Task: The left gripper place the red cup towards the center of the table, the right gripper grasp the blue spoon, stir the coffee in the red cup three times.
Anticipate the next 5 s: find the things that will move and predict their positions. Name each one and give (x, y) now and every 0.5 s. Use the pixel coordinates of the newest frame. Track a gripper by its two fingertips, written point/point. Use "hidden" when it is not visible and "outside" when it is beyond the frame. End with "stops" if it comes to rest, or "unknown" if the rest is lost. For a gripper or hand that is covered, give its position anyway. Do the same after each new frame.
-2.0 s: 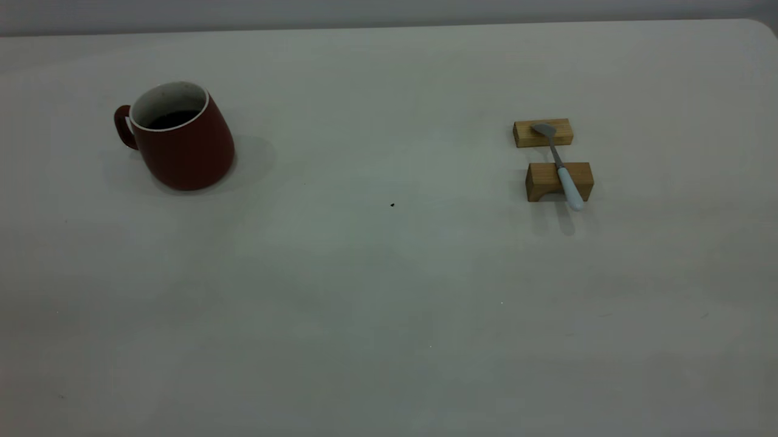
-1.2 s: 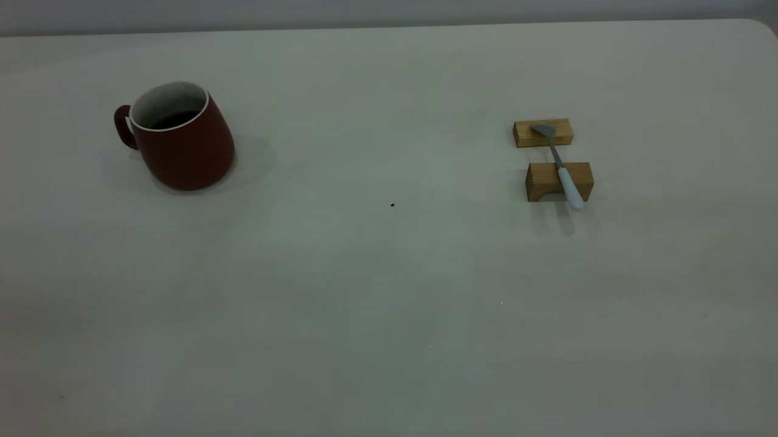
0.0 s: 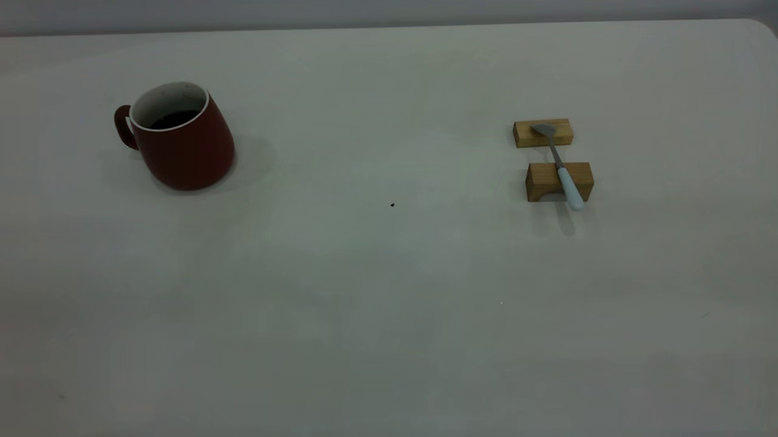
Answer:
red cup: (179, 135) (179, 135) (179, 135) (179, 135) (179, 135) (179, 135) (211, 132) (298, 125) (341, 123) (361, 124) (365, 124)
robot's left gripper: outside outside outside outside (57, 75)/(68, 102) (131, 95)/(123, 126) (163, 109)/(153, 140) (261, 102)/(254, 135) (313, 96)/(308, 132) (331, 93)/(329, 129) outside

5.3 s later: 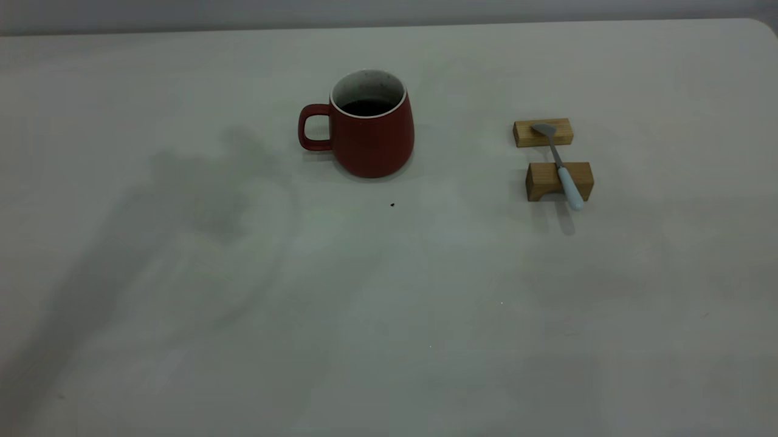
robot's right gripper: outside outside outside outside outside outside outside (712, 105)/(769, 120) (592, 140)/(646, 146) (568, 165)/(618, 166) (540, 181)/(587, 181)

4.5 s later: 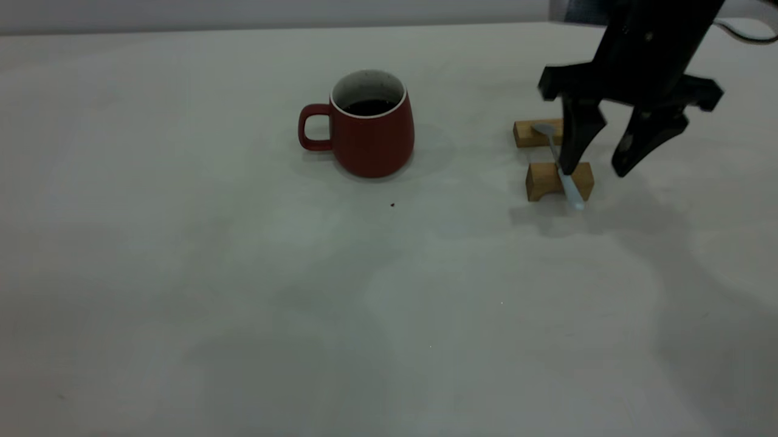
blue-handled spoon: (559, 168) (559, 168) (559, 168) (530, 119) (471, 63) (392, 12) hidden hidden (349, 46) (379, 61) (382, 63)
robot's right gripper: (567, 167)/(616, 168) (539, 182)/(586, 182) (543, 208)/(581, 208) (564, 178)/(575, 177) (443, 88)/(453, 97) (366, 3)/(374, 17) outside outside outside (351, 11)/(349, 19) (322, 11)/(320, 18)

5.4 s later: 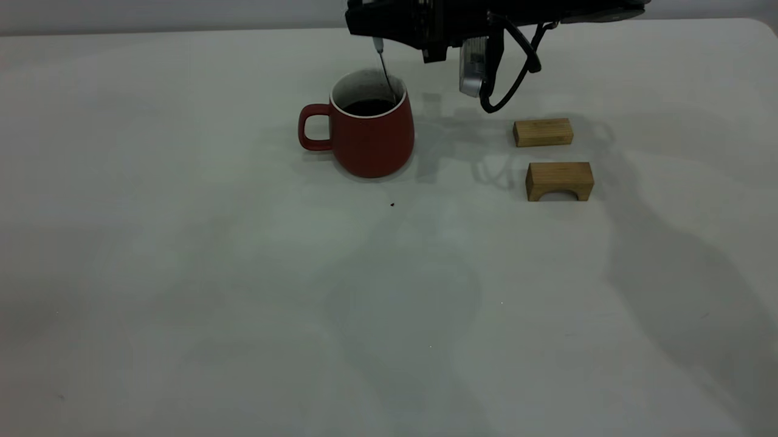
blue-handled spoon: (383, 64) (359, 75) (390, 74) (390, 72) (378, 70) (346, 71) (363, 72) (360, 66) (359, 64) (385, 102) (388, 107)
robot's right gripper: (355, 15)/(354, 22) (321, 29)/(320, 36) (364, 31)/(363, 38) (318, 24)/(316, 31) (357, 33)/(355, 39) (344, 19)/(343, 27) (335, 26)/(333, 33) (338, 9)/(336, 16) (337, 8)/(335, 19) outside/(341, 46) (395, 7)/(427, 34)

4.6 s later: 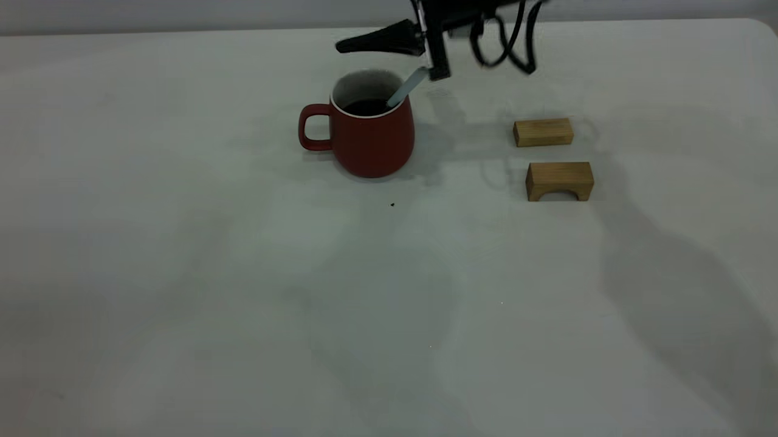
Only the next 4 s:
robot's right gripper: outside/(345, 47) outside/(444, 19) outside outside outside outside outside outside outside

